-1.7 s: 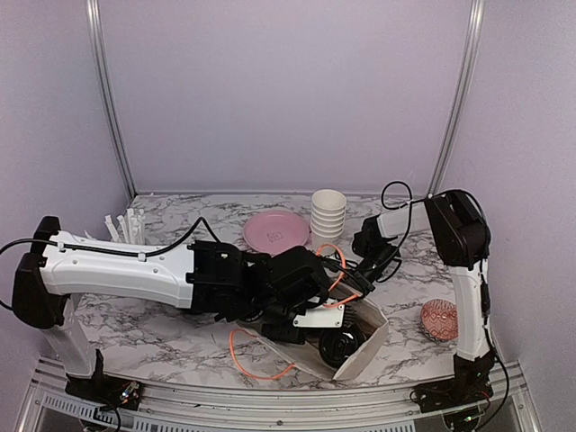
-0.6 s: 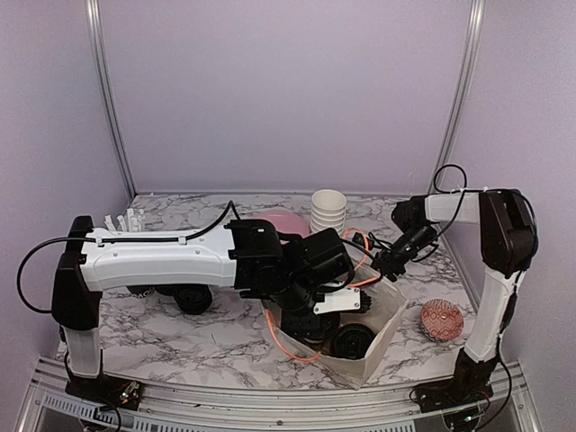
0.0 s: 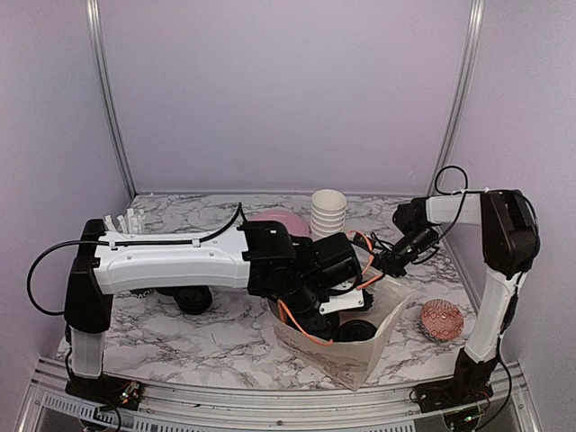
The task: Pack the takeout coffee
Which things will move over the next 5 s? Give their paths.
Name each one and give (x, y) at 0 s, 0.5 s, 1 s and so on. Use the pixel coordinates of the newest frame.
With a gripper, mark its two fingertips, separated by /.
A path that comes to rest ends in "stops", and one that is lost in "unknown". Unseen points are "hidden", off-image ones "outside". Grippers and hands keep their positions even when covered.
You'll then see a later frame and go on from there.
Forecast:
paper bag with orange handles: (337, 325) (330, 322) (323, 319) (318, 317) stops
robot's left gripper: (315, 305)/(318, 336) (317, 307)/(321, 338) (311, 300)/(318, 343) (316, 279)/(326, 325) (313, 221)/(330, 267) (217, 154)/(235, 167) (108, 197)/(120, 197) (102, 207)/(110, 205) (107, 212)/(115, 211) (107, 217)/(114, 215) (98, 211)/(107, 209)
robot's right gripper: (366, 288)/(366, 282) (367, 283)/(366, 277) (369, 279)/(368, 272) (369, 279)/(368, 272) (368, 279)/(368, 272) (367, 275)/(368, 268) (368, 277)/(368, 270) stops

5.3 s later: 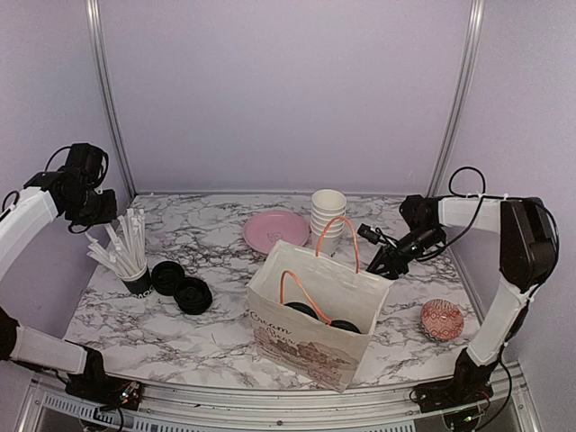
white wrapped straw: (123, 257) (123, 257) (118, 237) (111, 178) (185, 167) (300, 252) (330, 295) (317, 304) (305, 313) stops
robot's left gripper: (101, 215)/(109, 214) (106, 218)/(108, 217) (97, 190)/(97, 190) (80, 129)/(80, 129) (137, 96)/(137, 96) (279, 170)/(279, 170) (314, 221)/(325, 221) (128, 184)/(145, 182) (91, 232)/(109, 229) (102, 223)/(113, 220) (111, 220)/(111, 220)
robot's right gripper: (366, 281)/(367, 274) (366, 281)/(367, 275) (366, 281)/(366, 275) (363, 285)/(364, 279) (362, 287)/(363, 280) (363, 287)/(364, 281) (363, 290)/(364, 283) (363, 290)/(364, 284) (363, 293)/(364, 286) stops

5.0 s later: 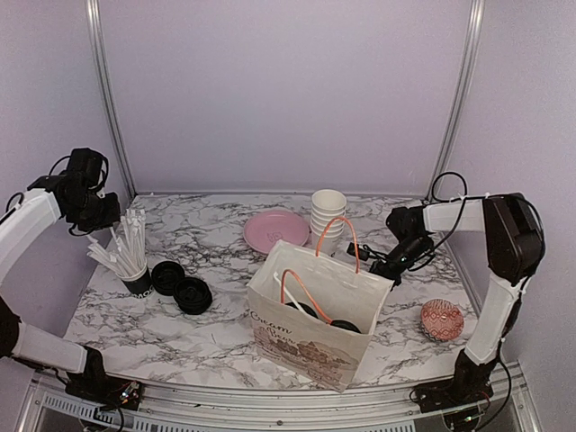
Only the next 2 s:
white wrapped straw: (125, 257) (104, 216) (169, 219) (235, 222) (302, 225)
robot's left gripper: (110, 219)/(111, 219) (81, 167)/(81, 167) (81, 122)/(81, 121) (193, 121)/(193, 121) (285, 159)/(285, 159)

